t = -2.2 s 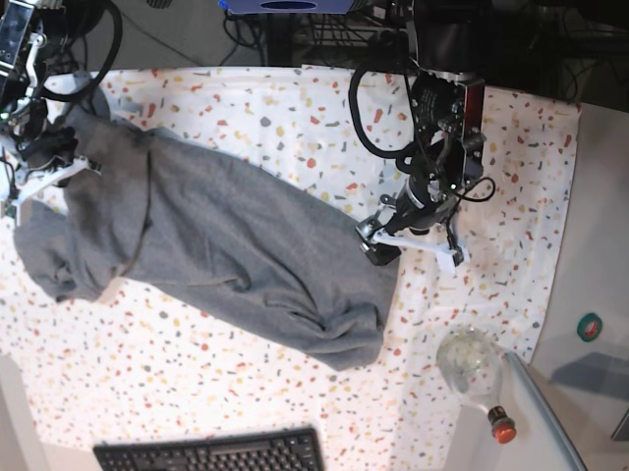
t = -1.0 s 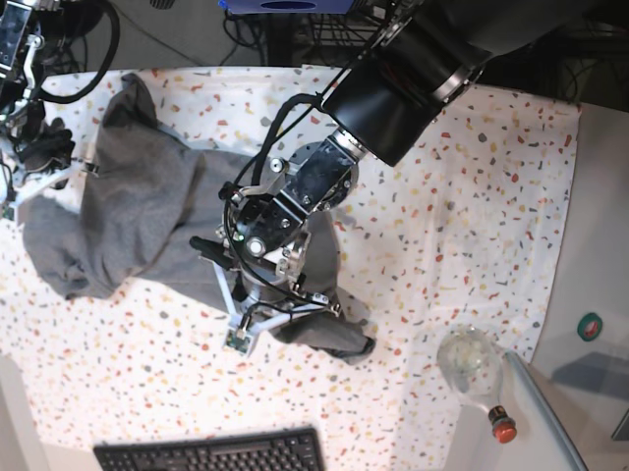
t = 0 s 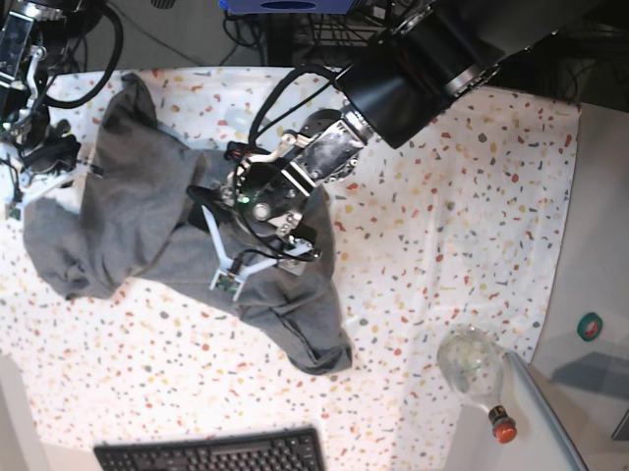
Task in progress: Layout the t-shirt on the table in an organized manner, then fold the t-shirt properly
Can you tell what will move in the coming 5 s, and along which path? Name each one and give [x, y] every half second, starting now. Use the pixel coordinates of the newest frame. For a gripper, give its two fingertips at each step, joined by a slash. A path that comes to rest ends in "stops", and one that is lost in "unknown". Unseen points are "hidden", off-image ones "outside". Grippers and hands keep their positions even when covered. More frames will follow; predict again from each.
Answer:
grey t-shirt: [189, 230] [189, 230] [190, 230] [191, 230] [202, 230] [232, 227] [251, 225] [245, 224] [239, 225] [231, 227] [232, 228]
robot's left gripper: [271, 257]/[222, 235] [351, 322]/[299, 305] [327, 306]/[277, 289] [305, 301]/[297, 298] [380, 277]/[378, 278] [454, 181]/[453, 181] [444, 170]/[442, 173] [463, 202]/[417, 232] [338, 252]/[337, 252] [374, 266]/[347, 271] [470, 220]/[427, 241]
robot's right gripper: [66, 188]/[65, 188] [66, 193]/[66, 193] [66, 193]/[65, 193] [65, 191]/[65, 191] [66, 192]/[66, 192] [132, 210]/[131, 210] [91, 227]/[91, 227] [60, 245]/[60, 245] [48, 228]/[48, 228] [47, 214]/[47, 214] [47, 214]/[47, 214]

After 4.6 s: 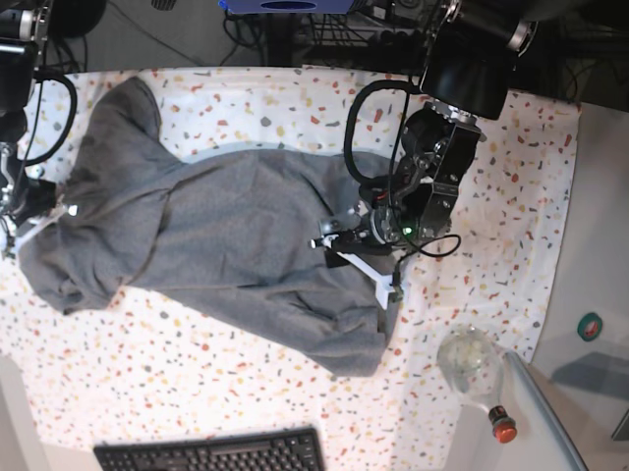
grey t-shirt: [230, 228] [232, 228] [234, 228] [231, 227] [227, 221] [222, 216] [193, 296] [147, 432] [156, 364] [197, 286] [202, 275]
robot's left gripper: [379, 251]/[340, 259] [453, 200]/[409, 220] [435, 157]/[400, 181] [404, 175]/[400, 179] [405, 180]/[404, 181] [414, 185]/[413, 186] [383, 338]/[381, 338] outside [349, 362]/[348, 363] [363, 198]/[362, 199] [404, 182]/[358, 194]
robot's right gripper: [47, 214]/[47, 214] [47, 214]/[47, 214] [48, 222]/[48, 222] [34, 170]/[32, 169] [75, 181]/[50, 168] [88, 165]/[88, 164] outside outside outside [23, 182]/[22, 182] [35, 170]/[18, 162]

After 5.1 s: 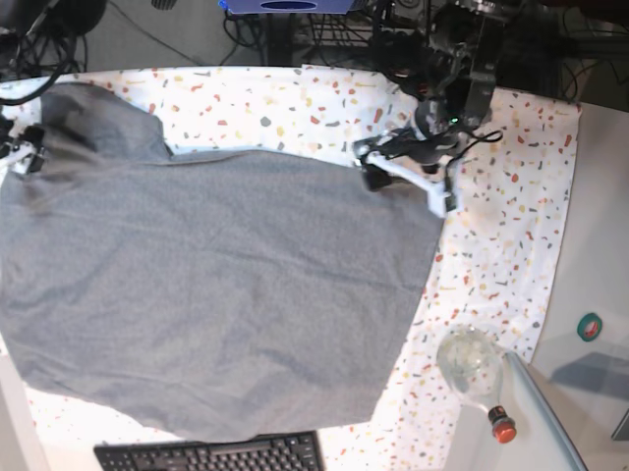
grey t-shirt: [202, 275] [202, 275] [202, 275] [202, 275] [204, 273] [204, 270] [204, 268] [211, 258] [229, 234] [226, 246] [218, 267]
robot's left gripper: [418, 174]/[369, 188] [481, 166]/[448, 197] [447, 198]/[411, 222] [425, 198]/[424, 199] [425, 199]/[423, 200] [426, 199]/[424, 200] [434, 199]/[433, 199] [436, 199]/[435, 199] [468, 158]/[467, 159] [461, 148]/[460, 149] [422, 248]/[421, 249]
robot's right gripper: [34, 172]/[9, 160] [27, 176]/outside [27, 165]/outside [58, 117]/[31, 113] [114, 120]/[113, 120] [94, 133]/[94, 133] [81, 118]/[50, 106] [89, 114]/[65, 103] [46, 101]/[46, 101] [40, 119]/[39, 119] [37, 223]/[36, 223]

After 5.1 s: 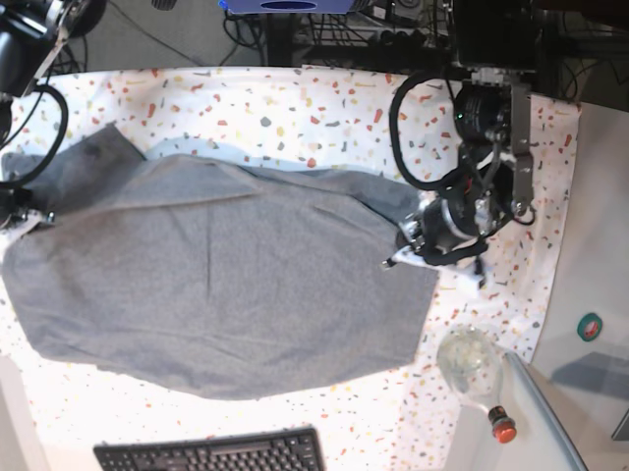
grey t-shirt: [216, 271] [211, 279] [209, 284] [208, 285] [208, 285] [208, 285] [207, 284] [200, 283] [205, 264] [206, 255] [206, 253]
robot's left gripper: [406, 252]/[404, 253] [412, 273]/[411, 274] [395, 290]/[393, 291] [406, 298]/[397, 302] [458, 216]/[427, 258] [437, 212]/[412, 253] [435, 224]/[413, 261] [437, 248]/[436, 249] [446, 215]/[445, 216] [446, 210]/[445, 212] [451, 199]/[442, 210]
robot's right gripper: [32, 233]/[31, 232] [17, 244]/[17, 243] [43, 266]/[42, 266] [48, 269]/[37, 266] outside [23, 161]/[11, 135] [11, 198]/[9, 171] outside outside outside outside

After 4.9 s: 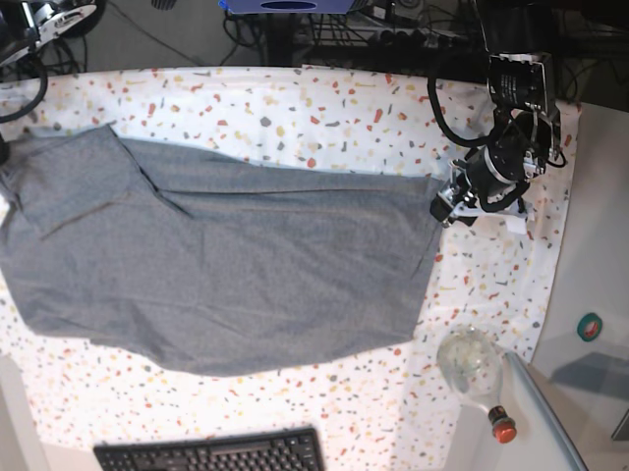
grey t-shirt: [206, 253] [206, 253] [204, 253] [199, 255] [208, 265] [217, 275] [231, 295] [228, 301] [226, 294] [227, 287] [222, 325]
robot's left gripper: [453, 201]/[440, 219] [447, 202]/[446, 204] [460, 233]/[459, 234] [455, 274]/[454, 275] [454, 456]/[454, 458] [449, 386]/[448, 387] [466, 324]/[465, 326] [444, 313]/[443, 315] [439, 344]/[438, 346] [488, 276]/[488, 277] [492, 294]/[491, 295]
robot's right gripper: outside outside outside outside outside outside outside [11, 255]/[10, 253] [17, 272]/[15, 270] outside outside

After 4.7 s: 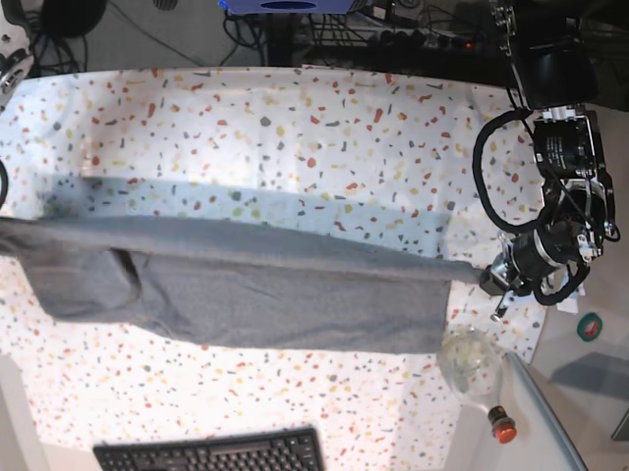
grey t-shirt: [228, 285] [219, 345] [212, 395] [221, 374] [211, 263] [226, 222] [238, 209] stops
robot's left gripper: [492, 286]/[491, 288] [485, 328]/[484, 330] outside [474, 419]/[473, 420] [454, 219]/[454, 220] [478, 153]/[477, 155] [487, 140]/[486, 142] [511, 133]/[497, 170] [571, 160]/[556, 199] [589, 144]/[575, 182] [589, 142]/[575, 180]
robot's right gripper: outside outside outside outside outside [7, 118]/[6, 117] [13, 115]/[12, 114] outside outside [12, 242]/outside [14, 239]/[12, 238]

